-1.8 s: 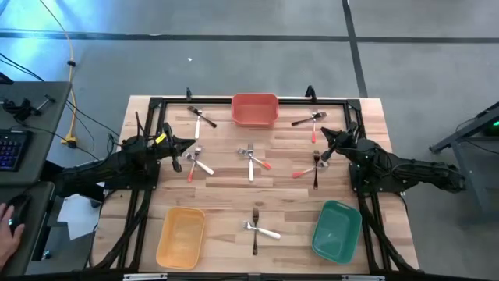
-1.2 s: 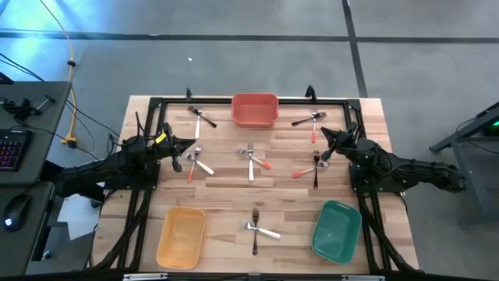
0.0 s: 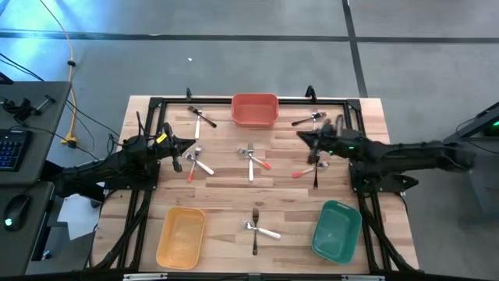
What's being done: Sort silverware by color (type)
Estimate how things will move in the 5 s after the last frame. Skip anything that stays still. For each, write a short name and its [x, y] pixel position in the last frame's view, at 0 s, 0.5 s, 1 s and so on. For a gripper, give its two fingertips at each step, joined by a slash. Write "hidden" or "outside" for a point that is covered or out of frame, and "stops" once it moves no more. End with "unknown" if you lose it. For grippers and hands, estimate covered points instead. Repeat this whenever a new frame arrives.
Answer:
white-handled spoon: [262, 230] [262, 230] [262, 230] hidden hidden hidden hidden [252, 111] [254, 113] stops
robot's right gripper: [295, 134]/[295, 134] [266, 172]/[268, 167] [264, 220]/[265, 216] [261, 237]/[264, 229] [264, 230]/[264, 229] [258, 228]/[258, 227] [257, 162]/[257, 161] [257, 112]/[257, 111] [261, 113]/[261, 112] [254, 109]/[255, 104] [248, 105]/[248, 105]

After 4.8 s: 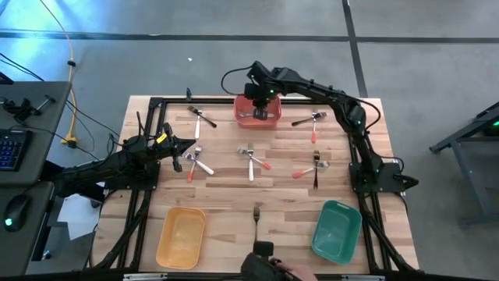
dark metal fork: [310, 119] [310, 119] [310, 119] [310, 119] [310, 119] [310, 119] hidden hidden hidden [298, 138] [298, 138]
robot's right gripper: [253, 105]/[253, 104] [249, 115]/[249, 115] [296, 116]/[296, 116] [308, 122]/[310, 117] [308, 121]/[309, 116] [298, 119]/[300, 115] [294, 121]/[295, 121] [298, 120]/[298, 120] [291, 131]/[291, 131] [289, 136]/[291, 133] [301, 139]/[302, 133]

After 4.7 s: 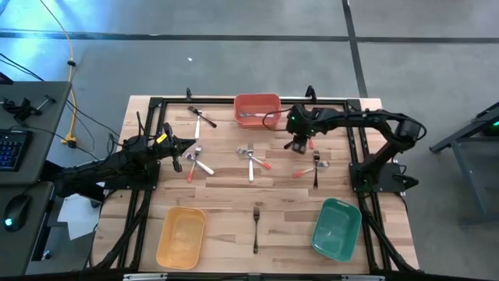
dark metal fork: [298, 138] [299, 138] [293, 136] [265, 140] [235, 147] [228, 146] [222, 146] [213, 157] [202, 185] [192, 213] [185, 227]
robot's left gripper: [196, 141]/[196, 141] [196, 141]/[196, 141] [197, 146]/[197, 146] [203, 152]/[202, 157] [203, 142]/[203, 152] [211, 139]/[211, 150] [220, 140]/[219, 150] [220, 146]/[220, 147] [215, 166]/[215, 167] [200, 211]/[199, 211] [184, 249]/[183, 250]
robot's right gripper: [295, 139]/[297, 133] [301, 139]/[302, 135] [300, 139]/[300, 138] [261, 140]/[261, 140] [227, 149]/[227, 149] [216, 149]/[216, 149] [216, 149]/[216, 149] [216, 151]/[216, 150] [230, 148]/[231, 142] [241, 155]/[241, 155] [245, 159]/[245, 159]

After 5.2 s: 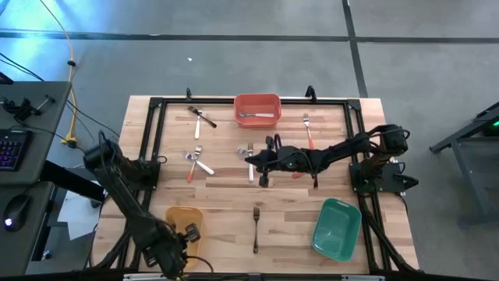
red-handled spoon: [254, 158] [254, 158] [254, 158] [254, 158] [254, 158] [254, 158] [254, 158] [264, 160] [273, 179] hidden hidden
robot's left gripper: [181, 248]/[181, 249] [187, 243]/[182, 246] [193, 241]/[192, 242] [215, 213]/[215, 213] [222, 176]/[222, 176] [218, 152]/[218, 152] [216, 142]/[216, 142] stops
robot's right gripper: [245, 160]/[245, 160] [246, 166]/[246, 166] [248, 166]/[248, 166] [250, 159]/[250, 159] [257, 155]/[259, 150] [254, 157]/[257, 151] [260, 162]/[262, 158] [267, 162]/[267, 162] [273, 180]/[273, 180] [314, 223]/[314, 223] [334, 234]/[334, 234]

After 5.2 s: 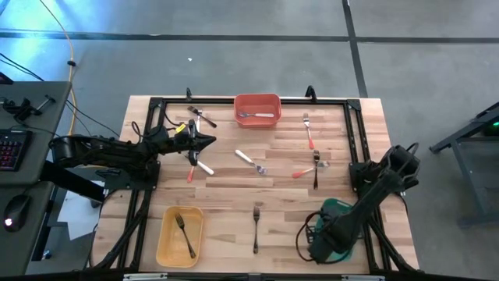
white-handled spoon: [199, 163] [199, 163] [199, 163] [199, 163] [199, 163] [199, 163] [199, 163] [224, 139] [255, 108] [256, 110] [257, 114]
robot's left gripper: [217, 138]/[217, 138] [217, 141]/[217, 141] [218, 149]/[218, 149] [221, 157]/[221, 157] [205, 163]/[205, 165] [201, 163]/[199, 169] [202, 164]/[202, 165] [232, 132]/[232, 134] [257, 106]/[258, 107] [258, 110]/[258, 111] [260, 102]/[261, 105]
robot's right gripper: [333, 235]/[333, 235] [329, 237]/[333, 236] [312, 198]/[313, 198] [267, 168]/[267, 168] stops

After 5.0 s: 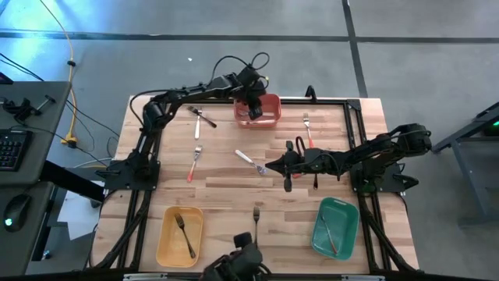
dark metal utensil: [202, 116] [202, 116] [202, 116] [202, 116] [204, 117] [209, 125] [213, 133] [212, 135] [210, 136] hidden hidden
robot's left gripper: [260, 102]/[261, 105] [229, 109]/[229, 109] [217, 114]/[218, 115] [214, 122]/[214, 122] [214, 122]/[214, 122] [220, 137]/[220, 137] [217, 139]/[216, 141] [213, 131]/[211, 137] [210, 135]/[210, 135] [213, 131]/[213, 131] [196, 160]/[196, 160]

